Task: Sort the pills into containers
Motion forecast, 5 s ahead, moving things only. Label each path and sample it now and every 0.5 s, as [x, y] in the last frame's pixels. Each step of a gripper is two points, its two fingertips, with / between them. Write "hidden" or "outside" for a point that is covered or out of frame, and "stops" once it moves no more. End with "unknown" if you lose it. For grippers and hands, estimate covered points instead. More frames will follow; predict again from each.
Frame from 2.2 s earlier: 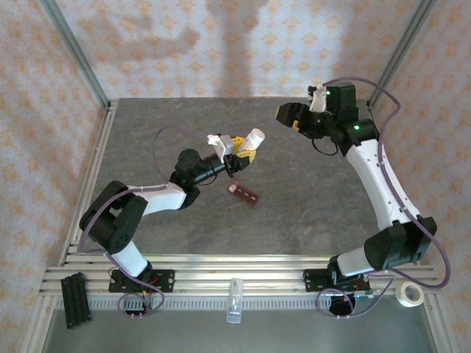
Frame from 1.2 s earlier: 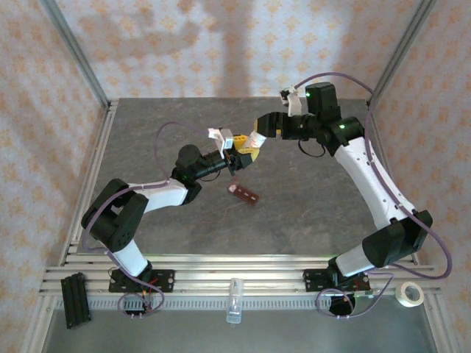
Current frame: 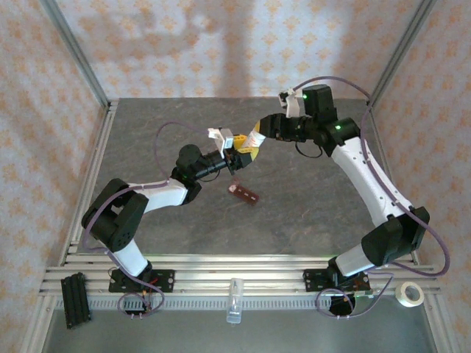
white pill bottle: [254, 140] [251, 143] [251, 140] [252, 140] [253, 142] [251, 144] [249, 146] [249, 141] [245, 136] [250, 139] [251, 141]
robot's left gripper: [251, 140]/[256, 147] [248, 143]/[254, 151] [247, 140]/[253, 147] [251, 141]/[255, 149] [252, 141]/[256, 149] [251, 141]/[255, 149] [246, 146]/[253, 153] [244, 141]/[252, 148] [242, 136]/[249, 143] [248, 140]/[253, 147] [248, 140]/[253, 148]
robot's right gripper: [257, 129]/[264, 130] [257, 132]/[264, 135] [267, 111]/[283, 119] [259, 125]/[274, 125] [255, 131]/[268, 131] [256, 132]/[263, 133] [253, 136]/[260, 140] [253, 125]/[267, 135] [261, 119]/[277, 124] [252, 126]/[266, 128] [252, 129]/[262, 130]

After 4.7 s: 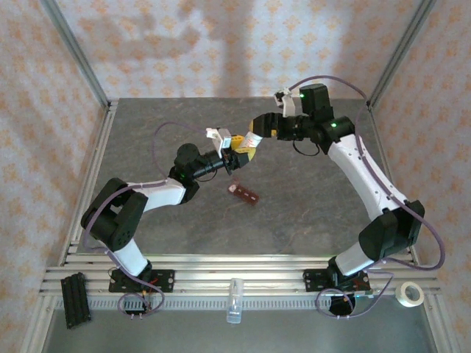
robot's right gripper: [251, 128]/[264, 129] [253, 132]/[260, 133] [252, 132]/[258, 135] [251, 132]/[261, 138] [256, 115]/[274, 120] [252, 127]/[267, 126] [254, 129]/[263, 128] [254, 129]/[260, 129] [253, 129]/[259, 132] [266, 113]/[281, 120] [255, 123]/[269, 124]

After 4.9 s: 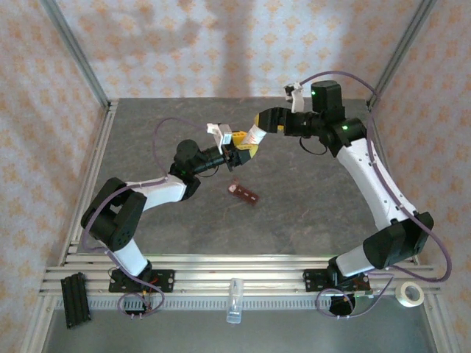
robot's right gripper: [256, 121]/[270, 122] [254, 126]/[265, 127] [256, 127]/[262, 127] [254, 129]/[260, 132] [249, 126]/[262, 134] [260, 121]/[275, 122] [253, 124]/[264, 123] [252, 126]/[259, 125] [252, 126]/[259, 127] [252, 130]/[262, 134] [261, 116]/[278, 121]

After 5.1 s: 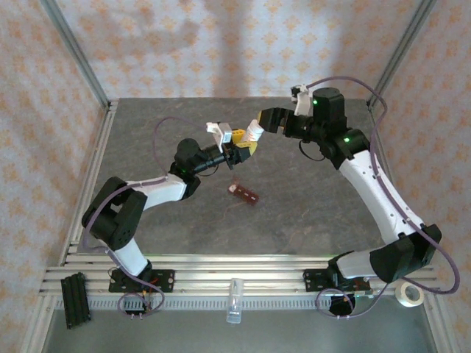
robot's right gripper: [259, 118]/[276, 120] [252, 123]/[264, 124] [253, 124]/[260, 125] [252, 122]/[259, 124] [254, 123]/[261, 127] [257, 114]/[275, 123] [250, 121]/[268, 123] [250, 123]/[261, 124] [250, 124]/[260, 126] [254, 126]/[262, 129] [257, 126]/[265, 129]

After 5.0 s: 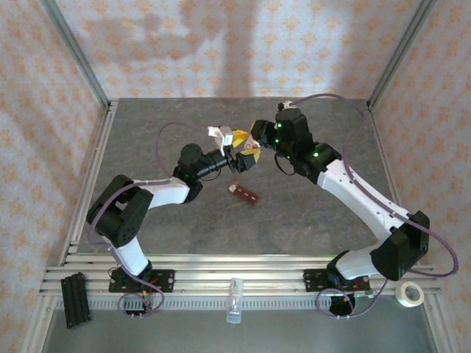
white pill bottle: [253, 140] [282, 144] [282, 150] [281, 155] [281, 158] hidden hidden [282, 158] stops
robot's left gripper: [248, 134]/[259, 149] [223, 138]/[240, 151] [209, 135]/[231, 146] [204, 141]/[227, 150] [204, 141]/[227, 150] [209, 136]/[232, 145] [219, 139]/[236, 146] [230, 155]/[230, 155] [232, 160]/[232, 160] [238, 166]/[238, 167] [239, 171]/[239, 171]
robot's right gripper: [257, 126]/[265, 129] [283, 130]/[291, 133] [284, 141]/[292, 144] [285, 146]/[294, 150] [279, 146]/[294, 153] [274, 133]/[291, 139] [257, 172]/[274, 174] [250, 190]/[267, 190] [249, 192]/[265, 192] stops

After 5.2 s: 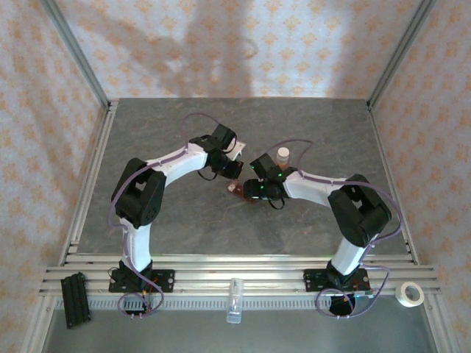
robot's left gripper: [238, 174]/[238, 174] [237, 178]/[237, 179] [235, 183]/[235, 183] [244, 164]/[244, 164] [239, 175]/[239, 175] [234, 182]/[234, 182] [232, 185]/[232, 185] [231, 187]/[232, 187] [232, 188]/[232, 188] [229, 171]/[235, 173] [185, 129]/[212, 134]
robot's right gripper: [248, 193]/[265, 193] [248, 192]/[264, 193] [248, 192]/[264, 193] [248, 192]/[264, 193] [248, 192]/[264, 193] [248, 192]/[264, 193] [248, 192]/[263, 193] [248, 192]/[263, 193] [248, 192]/[263, 193] [246, 185]/[263, 185] [273, 139]/[298, 146]

